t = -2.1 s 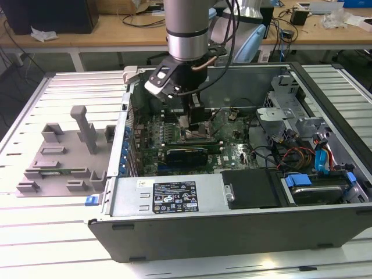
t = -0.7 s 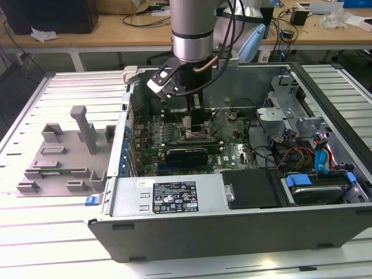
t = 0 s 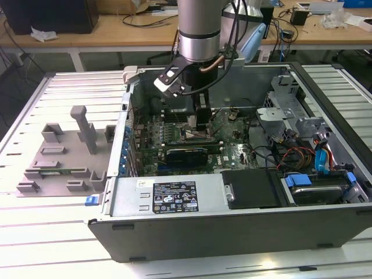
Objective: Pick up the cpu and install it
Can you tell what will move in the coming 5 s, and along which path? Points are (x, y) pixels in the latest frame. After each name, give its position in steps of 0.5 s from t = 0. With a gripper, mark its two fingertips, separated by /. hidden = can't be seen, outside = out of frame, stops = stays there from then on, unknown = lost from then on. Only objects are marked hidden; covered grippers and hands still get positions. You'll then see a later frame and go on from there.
silver square CPU: (196, 121) (197, 123) (197, 124) (196, 125) (195, 126) (195, 127) stops
gripper: (201, 130)/(199, 118) (201, 131)/(199, 120) (200, 131)/(198, 120) (200, 133)/(198, 122) (198, 135)/(196, 124) (197, 136)/(196, 126) stops

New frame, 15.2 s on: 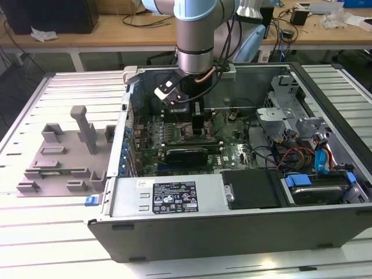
gripper: (197, 135)/(196, 124) (197, 132)/(196, 127) (197, 130)/(197, 130) (196, 130)/(196, 130) (195, 131)/(195, 131) (196, 131)/(196, 130) (196, 125)/(196, 125) (196, 119)/(196, 118) stops

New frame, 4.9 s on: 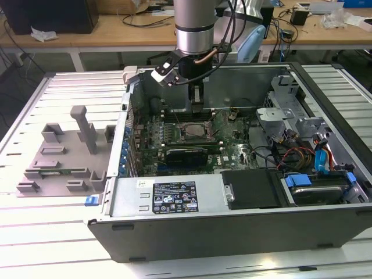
gripper: (196, 118)/(196, 118) (196, 117)/(196, 117) (197, 110)/(197, 110) (199, 110)/(199, 110) (212, 109)/(212, 109) (223, 109)/(223, 109) (230, 111)/(230, 111) (233, 115)/(233, 115) (232, 118)/(232, 118) (230, 119)/(230, 119) (228, 119)/(228, 119)

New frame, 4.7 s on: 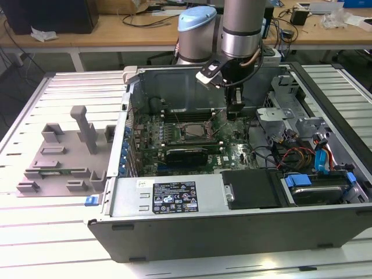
metal CPU socket retention frame: (217, 122) (212, 121) (201, 126) (195, 130) stops
gripper: (230, 119)/(230, 119) (225, 119)/(225, 119) (213, 118)/(213, 118) (211, 118)/(211, 118) (204, 119)/(204, 119) (201, 122)/(201, 122) stops

